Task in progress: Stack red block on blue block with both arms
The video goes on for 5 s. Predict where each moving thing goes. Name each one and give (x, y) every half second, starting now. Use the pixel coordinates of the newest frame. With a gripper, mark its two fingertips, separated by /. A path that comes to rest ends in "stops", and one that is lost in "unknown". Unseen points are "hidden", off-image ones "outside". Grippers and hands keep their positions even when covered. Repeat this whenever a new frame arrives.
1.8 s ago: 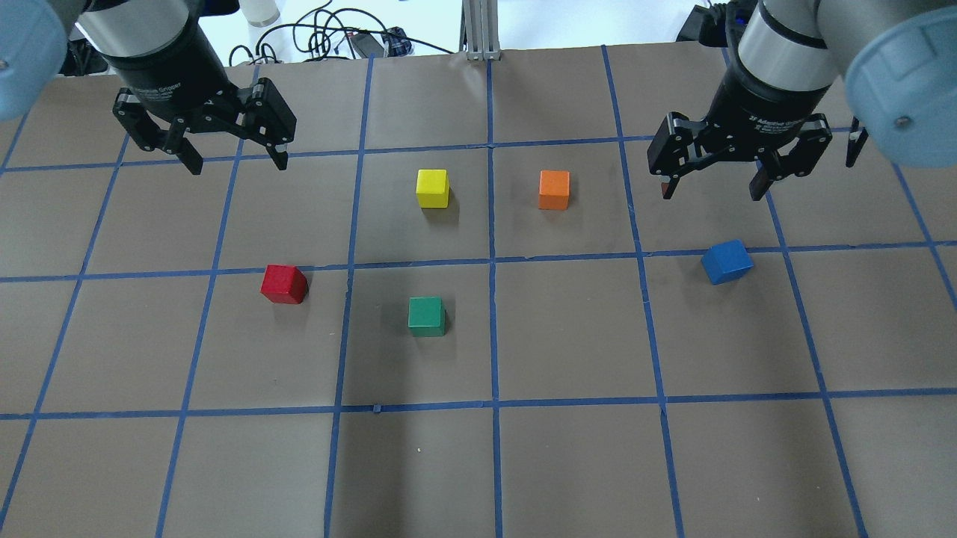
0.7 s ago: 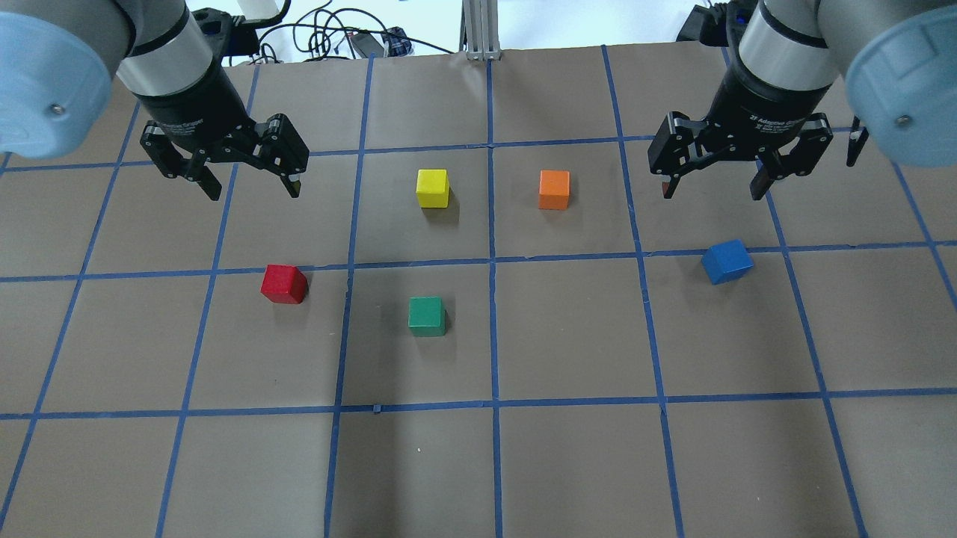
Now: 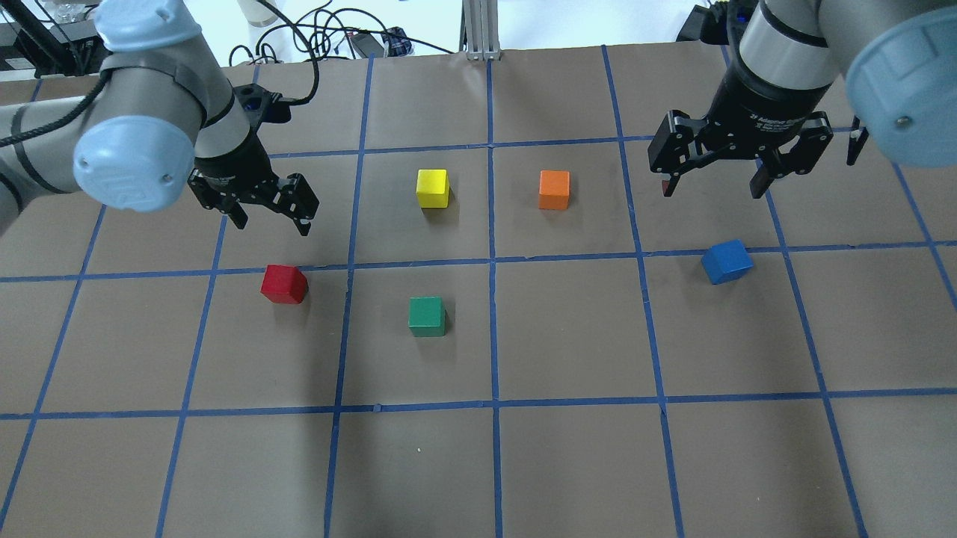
red block: (284, 284) (284, 284) (284, 284) (285, 278) (330, 247) (383, 235) (426, 243) (470, 252) (490, 256) stops
robot's left gripper: (245, 223)/(304, 228) (240, 255)/(291, 266) (261, 276)/(309, 285) (273, 274)/(301, 278) (301, 241)/(332, 242) (413, 225)/(445, 220) (479, 248)/(510, 243) (475, 251)/(506, 247) (456, 223)/(511, 217) (342, 179)/(404, 179) (244, 180)/(317, 182)
robot's right gripper: (669, 190)/(749, 192) (669, 188)/(750, 190) (669, 189)/(750, 191) (668, 188)/(749, 190) (668, 187)/(749, 189) (669, 187)/(750, 189) (669, 186)/(750, 188) (669, 186)/(750, 189) (667, 184)/(748, 186) (659, 169)/(737, 173) (640, 176)/(712, 179)

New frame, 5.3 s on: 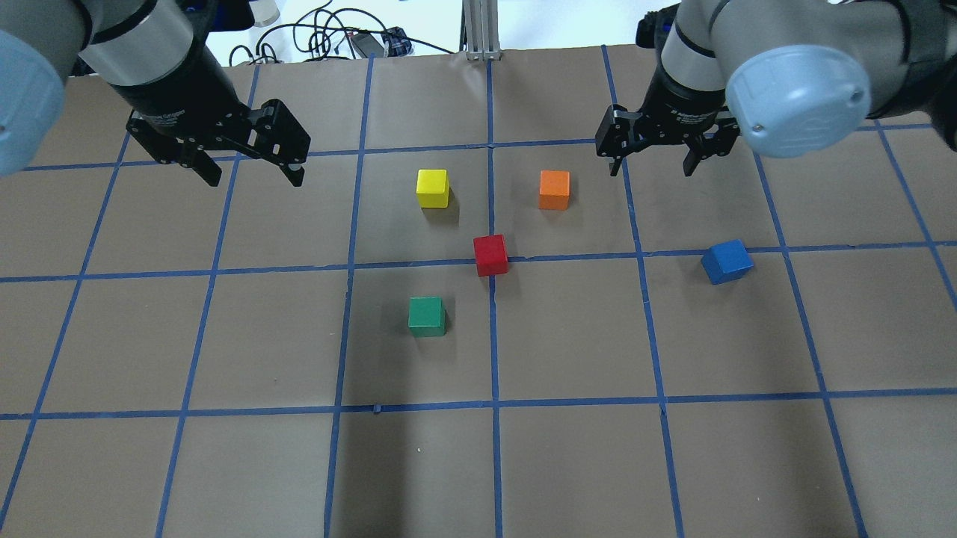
red block: (490, 256) (490, 256) (490, 256) (490, 256) (490, 256) (490, 256) (495, 251) (516, 231) (558, 207) (651, 192) (732, 200)
robot's left gripper: (223, 179)/(299, 179) (185, 147)/(264, 146) (181, 138)/(260, 137) (187, 142)/(265, 141) stops
robot's right gripper: (615, 170)/(683, 171) (544, 177)/(605, 174) (504, 196)/(561, 192) (477, 215)/(532, 210) (472, 231)/(524, 227) (468, 242)/(520, 237) (469, 247)/(518, 242) (482, 241)/(513, 238) (537, 197)/(572, 197) (641, 178)/(679, 174) (713, 196)/(748, 187)

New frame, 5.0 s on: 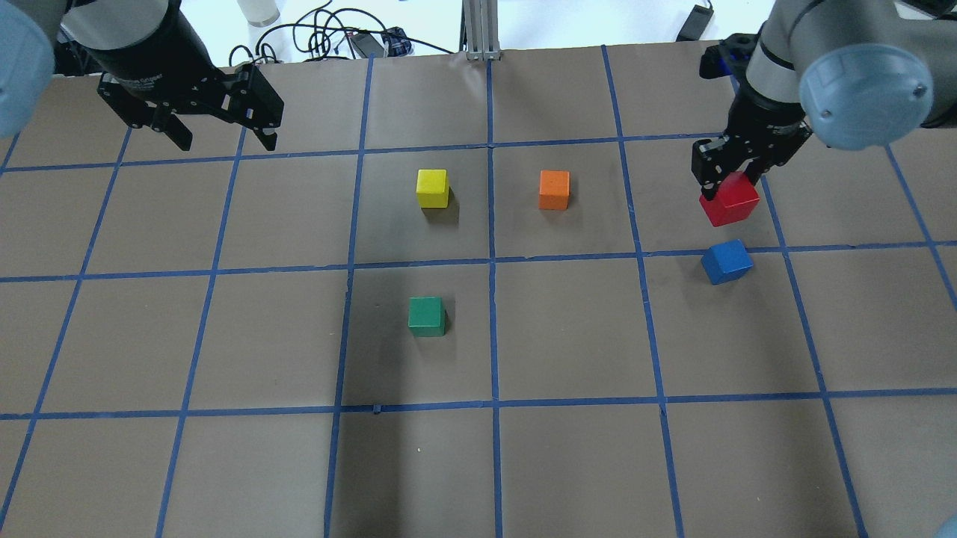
red block: (730, 199) (761, 217) (750, 233) (746, 239) (743, 243) stops
robot's right gripper: (709, 195)/(744, 187) (742, 209)/(776, 202) (731, 227)/(764, 221) (727, 232)/(759, 227) (725, 234)/(757, 228) (724, 237)/(756, 231) (723, 239)/(757, 233) (718, 227)/(772, 217) (724, 189)/(788, 180) (680, 176)/(755, 171) (674, 173)/(753, 172)

